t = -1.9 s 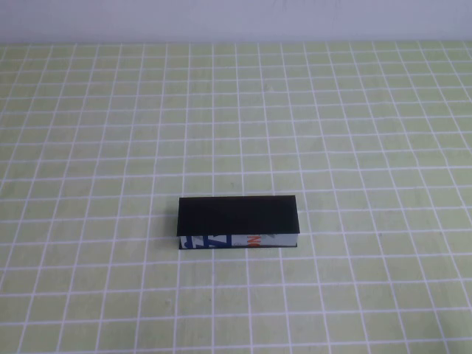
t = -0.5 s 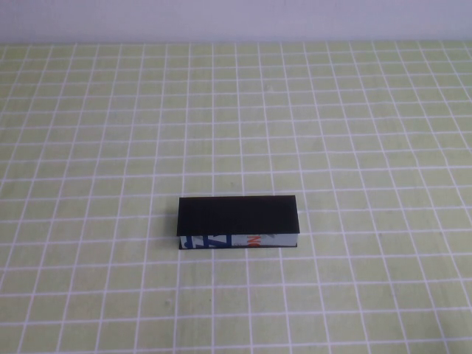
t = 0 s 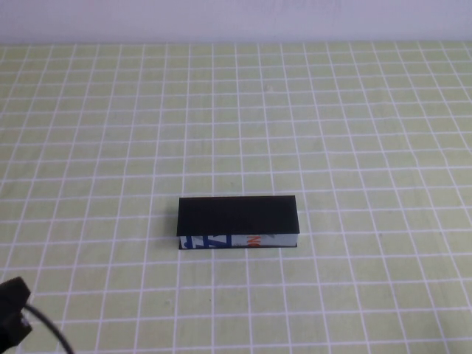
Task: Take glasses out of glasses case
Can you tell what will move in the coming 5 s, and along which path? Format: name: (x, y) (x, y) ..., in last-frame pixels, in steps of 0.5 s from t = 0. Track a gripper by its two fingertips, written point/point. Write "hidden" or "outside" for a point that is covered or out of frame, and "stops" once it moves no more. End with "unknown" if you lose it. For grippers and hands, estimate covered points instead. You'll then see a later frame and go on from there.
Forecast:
robot's left gripper: (18, 295)/(18, 295) (108, 205)/(108, 205) (185, 178)/(185, 178) (197, 189)/(197, 189) (195, 193)/(195, 193) (188, 192)/(188, 192) stops
robot's right gripper: outside outside outside outside outside (458, 252)/(458, 252) (273, 246)/(273, 246) (232, 250)/(236, 227) (233, 247)/(234, 223) (234, 234)/(235, 218) (233, 212)/(233, 209)

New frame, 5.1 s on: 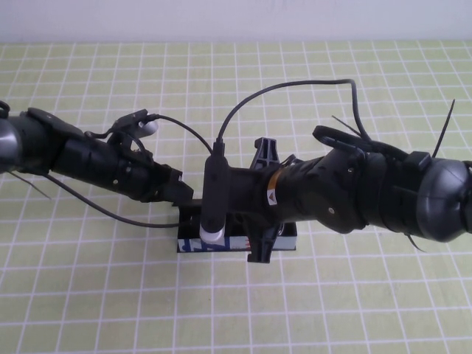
black glasses case with printed side: (237, 224) (236, 225) (237, 224) (237, 224) (237, 230) (238, 229) (242, 217) (243, 222) (245, 217) stops
black-framed glasses: (237, 225) (237, 226) (238, 225) (238, 225) (240, 229) hidden (241, 232) stops
robot's left gripper: (191, 196)/(191, 196) (162, 145)/(162, 145) (189, 210)/(189, 210) (188, 215)/(188, 215) (192, 217)/(192, 217) (192, 217)/(192, 217) (193, 217)/(193, 217) (193, 217)/(193, 217) (195, 206)/(195, 206) (191, 176)/(191, 176) (190, 183)/(190, 183)
robot's right gripper: (232, 207)/(232, 205) (232, 205)/(232, 204) (234, 202)/(234, 201) (233, 201)/(233, 200) (223, 190)/(227, 182) (239, 253)/(239, 253) (249, 178)/(249, 178) (246, 193)/(246, 193) (249, 169)/(249, 169) (230, 227)/(235, 215) (233, 237)/(240, 219)

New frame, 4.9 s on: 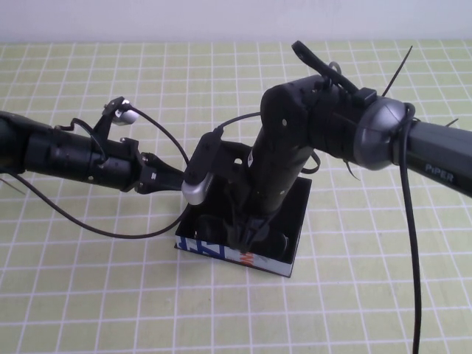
black-framed glasses: (241, 235) (241, 235) (244, 229) (247, 212) (316, 150) (370, 217) (355, 234) stops
robot's left gripper: (190, 183)/(190, 183) (190, 183)/(190, 183) (190, 184)/(190, 184) (188, 171)/(188, 171) (182, 135)/(182, 135) (181, 132)/(181, 132) (180, 133)/(180, 133) (146, 113)/(146, 113) outside outside outside
robot's right gripper: (234, 240)/(241, 221) (235, 242)/(242, 223) (238, 239)/(241, 232) (237, 217)/(239, 212) (307, 150)/(311, 147) (361, 212)/(366, 212) (344, 222)/(367, 223) (403, 228)/(415, 227) outside outside outside

